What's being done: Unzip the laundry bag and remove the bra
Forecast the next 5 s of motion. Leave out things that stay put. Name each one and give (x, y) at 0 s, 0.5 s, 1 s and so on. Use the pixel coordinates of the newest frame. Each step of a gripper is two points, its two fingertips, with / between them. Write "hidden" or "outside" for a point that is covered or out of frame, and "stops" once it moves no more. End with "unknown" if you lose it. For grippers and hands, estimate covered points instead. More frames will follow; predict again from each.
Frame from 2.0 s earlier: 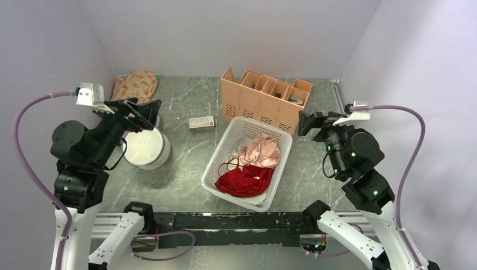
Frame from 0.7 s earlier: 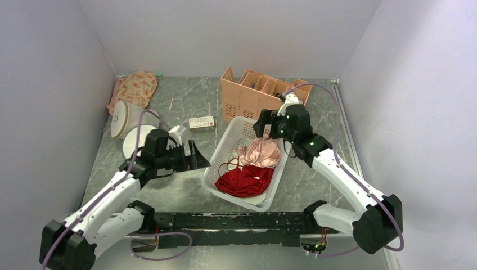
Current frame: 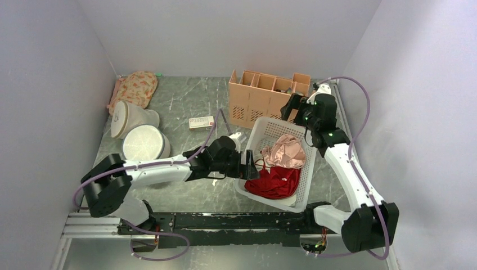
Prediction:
white mesh laundry bag with blue zipper: (146, 148) (146, 148) (147, 148) (157, 148) (179, 149) (195, 150) (197, 150) (204, 149) (219, 148) (221, 151) (221, 153)
robot's left gripper: (244, 173)/(259, 176) (187, 144)/(209, 144) (152, 144)/(174, 145) (164, 144)/(164, 144) (196, 149)/(197, 149) (202, 143)/(218, 142) (184, 135)/(204, 138) (194, 139)/(210, 148) (210, 159)/(218, 173) (209, 159)/(214, 165) (207, 157)/(212, 164)
robot's right gripper: (281, 109)/(302, 113) (247, 131)/(267, 126) (234, 148)/(252, 139) (223, 161)/(239, 150) (204, 175)/(216, 163) (210, 168)/(225, 159) (199, 160)/(214, 158) (222, 152)/(223, 152) (228, 145)/(229, 146) (226, 147)/(227, 147) (221, 148)/(221, 148)

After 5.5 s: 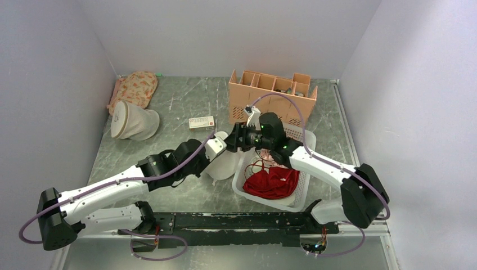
white mesh laundry bag with blue zipper: (221, 156) (214, 151) (217, 151) (217, 151) (216, 150) (215, 149) (215, 150) (218, 153) (218, 157) (216, 159) (214, 162)
robot's left gripper: (206, 158)/(206, 158) (200, 151)/(200, 151) (201, 152)/(201, 152) (202, 152)/(202, 152) (202, 152)/(202, 152) (202, 152)/(202, 152) (204, 152)/(204, 152) (206, 153)/(207, 154) (202, 144)/(214, 155) (209, 149)/(221, 150) (211, 146)/(213, 146)
robot's right gripper: (220, 145)/(228, 143) (217, 158)/(226, 146) (208, 161)/(211, 153) (207, 155)/(211, 148) (206, 151)/(209, 146) (207, 146)/(207, 146) (214, 141)/(215, 141) (224, 137)/(224, 137) (221, 142)/(222, 141) (220, 143)/(220, 143) (217, 146)/(218, 145)

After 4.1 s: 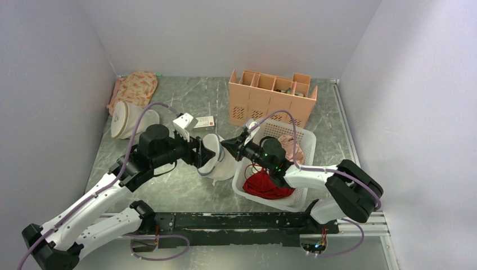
white mesh laundry bag with blue zipper: (218, 157) (215, 160) (213, 162) (211, 160) (198, 162) (204, 168) (204, 169) (204, 169) (206, 164) (198, 161) (200, 164)
robot's left gripper: (202, 143)/(215, 153) (210, 148)/(221, 149) (210, 146)/(213, 147) (211, 142)/(211, 142) (205, 138)/(205, 138) (201, 148)/(209, 153) (205, 149)/(213, 152) (205, 155)/(209, 156) (206, 143)/(206, 143) (199, 142)/(199, 142) (194, 147)/(194, 147)
robot's right gripper: (221, 142)/(222, 141) (219, 144)/(219, 144) (217, 146)/(217, 146) (217, 144)/(217, 144) (214, 141)/(214, 141) (213, 147)/(213, 147) (211, 151)/(211, 151) (211, 151)/(211, 151) (211, 143)/(211, 142) stops

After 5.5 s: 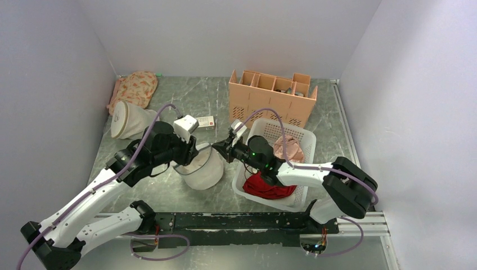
white bra: (197, 162) hidden hidden hidden (203, 164) (203, 171) (201, 169) (199, 167) (200, 165) hidden hidden
robot's left gripper: (191, 147)/(198, 152) (196, 139)/(212, 145) (200, 147)/(211, 150) (202, 145)/(202, 145) (197, 144)/(198, 145) (198, 145)/(213, 152) (207, 148)/(209, 149) (202, 139)/(202, 139) (192, 143)/(192, 143) (195, 150)/(205, 157) (202, 147)/(216, 152)

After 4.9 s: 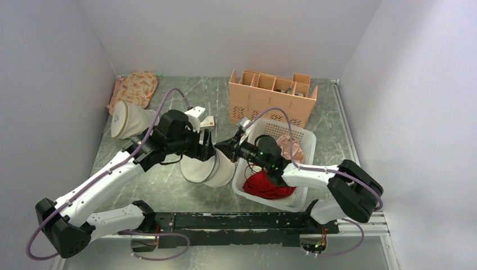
white mesh laundry bag with blue zipper: (208, 165) (208, 166) (207, 167) (205, 169) (203, 169) (204, 167) (203, 165) (203, 163) (203, 161) (202, 160) (200, 157)
white bra: hidden hidden hidden (202, 168) (207, 171) (208, 168) (205, 164) (206, 162) (207, 160) (207, 158) (204, 154)
robot's left gripper: (201, 146)/(216, 153) (208, 150)/(217, 152) (208, 151)/(208, 151) (199, 150)/(199, 150) (200, 153)/(200, 153) (203, 143)/(203, 143) (197, 139)/(197, 139) (181, 138)/(181, 138) (157, 140)/(170, 137) (158, 125)/(178, 125) (149, 119)/(171, 122)
robot's right gripper: (215, 144)/(216, 144) (214, 147)/(214, 146) (214, 147)/(215, 147) (213, 143)/(214, 143) (202, 144)/(202, 143) (222, 141)/(236, 133) (216, 165)/(231, 155) (229, 154)/(229, 154) (226, 152)/(227, 151) (223, 151)/(231, 144) (203, 145)/(214, 136)

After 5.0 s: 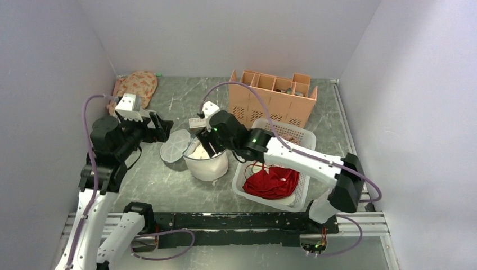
white bra: (203, 154) (203, 156) (200, 160) (199, 156) (197, 147) (205, 123) (252, 139) (267, 180) stops
robot's left gripper: (150, 118)/(172, 121) (141, 123)/(164, 124) (141, 122)/(164, 124) (142, 122)/(165, 124) (142, 122)/(164, 124) (141, 122)/(164, 124) (141, 122)/(164, 124) (143, 122)/(165, 124) (144, 122)/(166, 124) (148, 123)/(169, 124) (158, 127)/(178, 127)
robot's right gripper: (204, 145)/(216, 135) (193, 160)/(205, 150) (198, 163)/(201, 160) (195, 147)/(196, 147) (190, 130)/(191, 130) (201, 102)/(201, 102) (265, 118)/(266, 118) (250, 159)/(262, 156) (247, 152)/(265, 148) (225, 165)/(241, 156) (209, 155)/(224, 144)

